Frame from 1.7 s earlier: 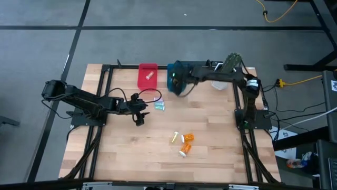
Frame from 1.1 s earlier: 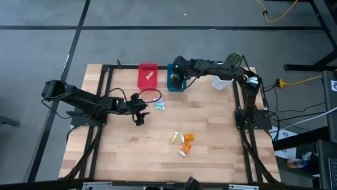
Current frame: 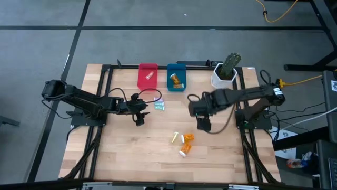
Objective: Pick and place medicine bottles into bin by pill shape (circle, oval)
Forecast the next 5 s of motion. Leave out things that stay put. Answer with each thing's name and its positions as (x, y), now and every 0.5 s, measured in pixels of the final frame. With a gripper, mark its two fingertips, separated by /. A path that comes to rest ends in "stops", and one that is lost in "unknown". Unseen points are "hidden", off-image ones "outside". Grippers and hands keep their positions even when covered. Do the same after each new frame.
orange bottle with white cap: (187, 138) (187, 138) (187, 138) (187, 137) (186, 132) (182, 110) (178, 83) (176, 74) (181, 68) (182, 73) (181, 74)
robot's right gripper: (200, 120)/(202, 109) (194, 134)/(194, 123) (192, 142)/(191, 132) (188, 143)/(186, 133) (187, 137)/(186, 131) (179, 112)/(179, 106) (176, 87)/(178, 81) (173, 77)/(174, 72) (178, 70)/(181, 67) (177, 73)/(180, 68) (176, 74)/(180, 69)

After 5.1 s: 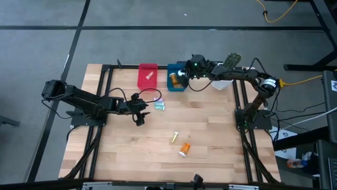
orange bottle with white cap: (184, 150) (184, 150) (184, 150) (184, 150) (184, 150) (183, 149) (177, 142) (175, 119) (178, 93) hidden (175, 81)
robot's right gripper: (176, 78)/(180, 72) (179, 107)/(180, 100) (196, 126)/(197, 119) (191, 149)/(187, 140) (189, 152)/(184, 144) (188, 153)/(183, 146) (181, 148)/(178, 140) (177, 126)/(176, 120) (183, 93)/(184, 88) (179, 83)/(181, 78) (179, 83)/(181, 78)

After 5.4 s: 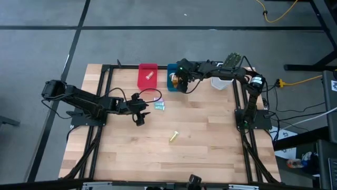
small yellow vial: (174, 136) (174, 136) (174, 136) (174, 136) (174, 136) (174, 136) (175, 137) (174, 136) (172, 129) (166, 116) (161, 100)
robot's left gripper: (149, 106)/(150, 112) (149, 106)/(150, 112) (149, 106)/(150, 112) (149, 106)/(150, 112) (149, 106)/(150, 112) (149, 106)/(150, 112) (149, 106)/(150, 112) (149, 106)/(150, 112) (149, 106)/(150, 112) (149, 106)/(150, 112) (150, 97)/(153, 103)
robot's right gripper: (180, 82)/(182, 77) (179, 83)/(182, 77) (179, 86)/(182, 80) (182, 102)/(183, 95) (183, 124)/(183, 117) (177, 140)/(175, 132) (177, 140)/(175, 133) (177, 137)/(175, 131) (175, 133)/(174, 129) (169, 117)/(169, 113) (164, 101)/(165, 97)

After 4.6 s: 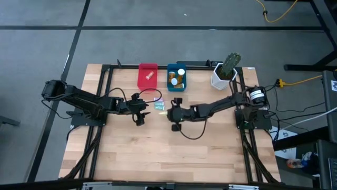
small yellow vial: (164, 113) (161, 97) (156, 80) (151, 70) (146, 78) (149, 84) stops
robot's left gripper: (149, 106)/(150, 112) (149, 94)/(152, 100) (145, 86)/(149, 91) (138, 84)/(142, 89) (134, 85)/(139, 91) (134, 87)/(138, 92) (133, 87)/(137, 92) (139, 97)/(141, 103) (143, 100)/(146, 105) (146, 101)/(149, 107) (146, 100)/(149, 106)
robot's right gripper: (167, 115)/(167, 111) (163, 99)/(164, 95) (159, 82)/(160, 78) (154, 73)/(155, 69) (149, 80)/(150, 76) (148, 80)/(149, 75) (159, 83)/(161, 77) (177, 94)/(178, 89) (176, 96)/(177, 90) (175, 97)/(176, 91) (175, 102)/(175, 97)

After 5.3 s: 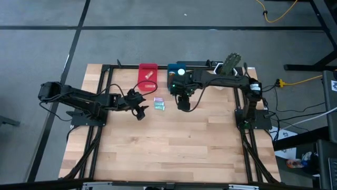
robot's right gripper: (181, 101)/(181, 96) (175, 100)/(176, 96) (167, 104)/(168, 99) (165, 106)/(165, 101) (161, 108)/(162, 100) (161, 111)/(161, 103) (162, 111)/(161, 102) (162, 110)/(162, 101) (161, 111)/(162, 103) (159, 115)/(158, 106) (159, 118)/(157, 109)

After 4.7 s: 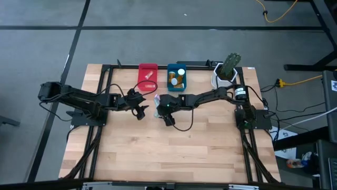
small green vial: (158, 113) (159, 113) (161, 112) (160, 111) hidden (155, 87) (151, 82) (149, 81) (147, 83) (145, 85) (144, 85)
robot's left gripper: (146, 100)/(149, 106) (146, 100)/(149, 106) (146, 100)/(149, 106) (146, 100)/(149, 106) (146, 100)/(149, 106) (139, 89)/(144, 94) (133, 86)/(138, 90) (132, 84)/(137, 88) (133, 85)/(138, 90) (134, 87)/(139, 92) (138, 95)/(141, 100)
robot's right gripper: (159, 117)/(157, 108) (160, 119)/(158, 110) (161, 117)/(160, 110) (161, 115)/(161, 111) (157, 107)/(157, 104) (154, 93)/(154, 90) (148, 83)/(148, 80) (145, 79)/(146, 76) (145, 79)/(146, 75) (148, 81)/(150, 76) (161, 97)/(162, 91)

